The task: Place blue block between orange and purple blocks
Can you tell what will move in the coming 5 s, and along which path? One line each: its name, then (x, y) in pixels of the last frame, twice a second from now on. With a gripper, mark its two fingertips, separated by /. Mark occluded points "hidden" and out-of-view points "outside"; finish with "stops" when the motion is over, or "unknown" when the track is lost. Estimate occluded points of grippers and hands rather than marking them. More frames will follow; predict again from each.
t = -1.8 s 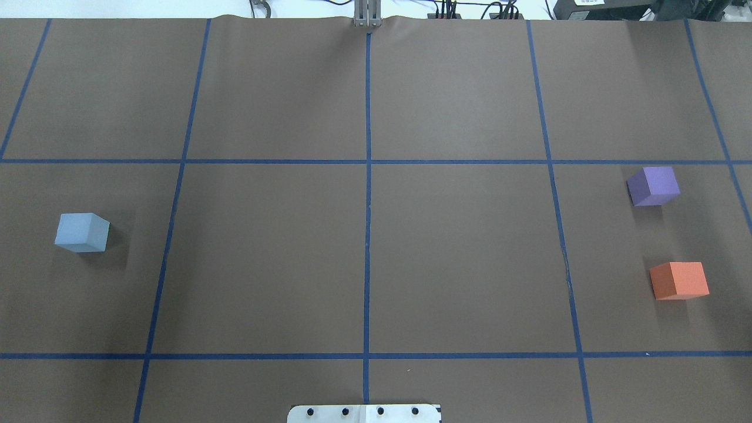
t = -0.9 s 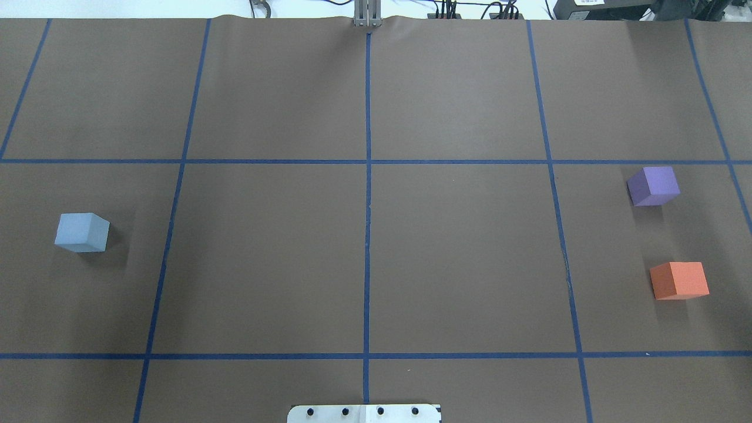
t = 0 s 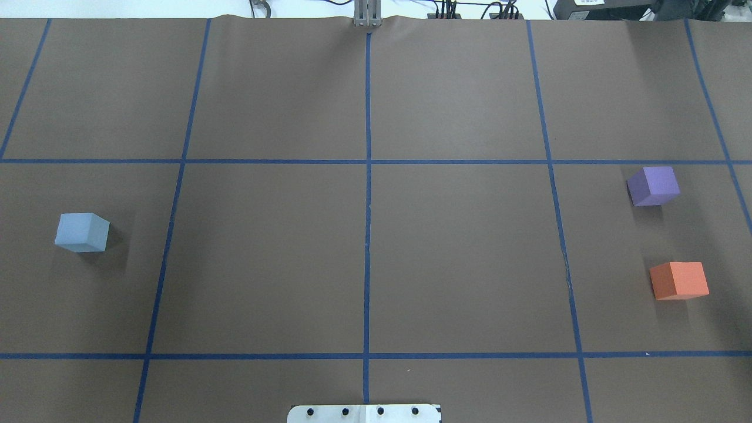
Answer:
light blue block: (82, 233) (82, 233) (82, 233) (81, 234) (115, 227) (164, 217) (213, 207) (302, 211) (353, 222) stops
robot's left gripper: outside (6, 174)/(45, 180) (41, 202)/(84, 207) (52, 223)/(96, 227) (59, 229)/(98, 233) (78, 226)/(104, 229) (167, 198)/(194, 201) (315, 207)/(341, 208) (343, 218)/(371, 219) (335, 197)/(380, 200) (257, 135)/(306, 146)
robot's right gripper: outside outside outside outside outside outside outside outside outside outside (720, 141)/outside

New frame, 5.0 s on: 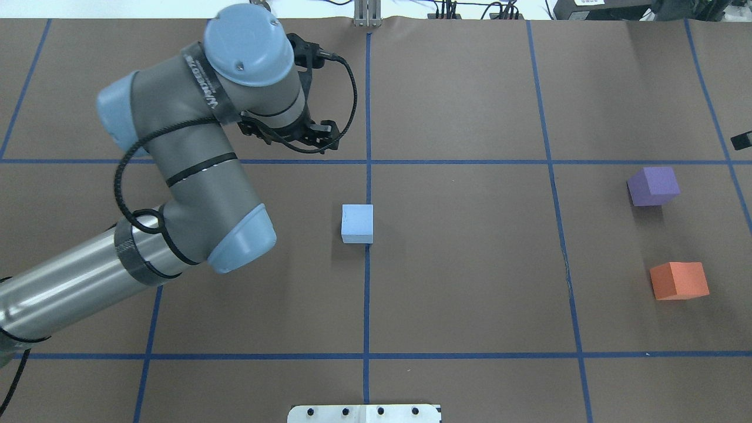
light blue block: (357, 223) (357, 223) (357, 223) (357, 223) (357, 223) (357, 223) (357, 223) (403, 201) (490, 179) (594, 180) (631, 191)
robot's left gripper: (266, 139)/(315, 149) (97, 118)/(147, 135) outside outside outside outside outside outside outside outside outside
robot's right gripper: (729, 143)/outside (554, 130)/(595, 127) (419, 172)/(469, 171) (348, 207)/(398, 206) (332, 215)/(378, 214) (334, 221)/(377, 220) (339, 229)/(374, 227) (374, 207)/(402, 205) (469, 184)/(496, 181) (581, 186)/(608, 180) (651, 210)/(677, 204)

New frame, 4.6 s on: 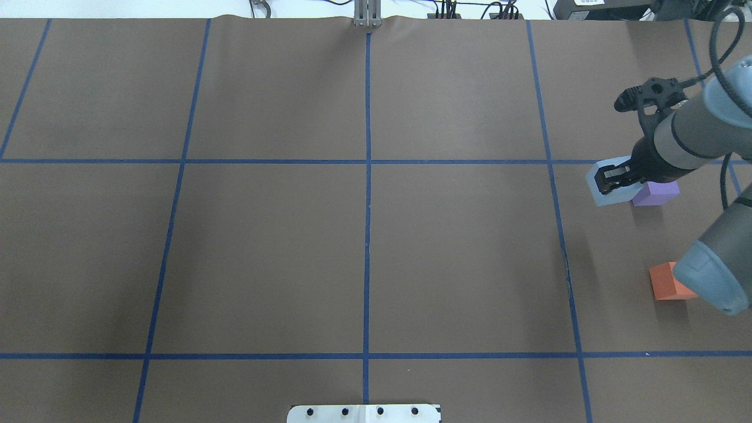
light blue block: (615, 181) (634, 193) (654, 206) (673, 218) (664, 227) stops
robot's right gripper: (599, 189)/(627, 183) (658, 214)/(684, 209) (668, 223)/(693, 220) (663, 222)/(687, 221) (652, 225)/(694, 221) (658, 212)/(702, 208) outside outside outside outside outside

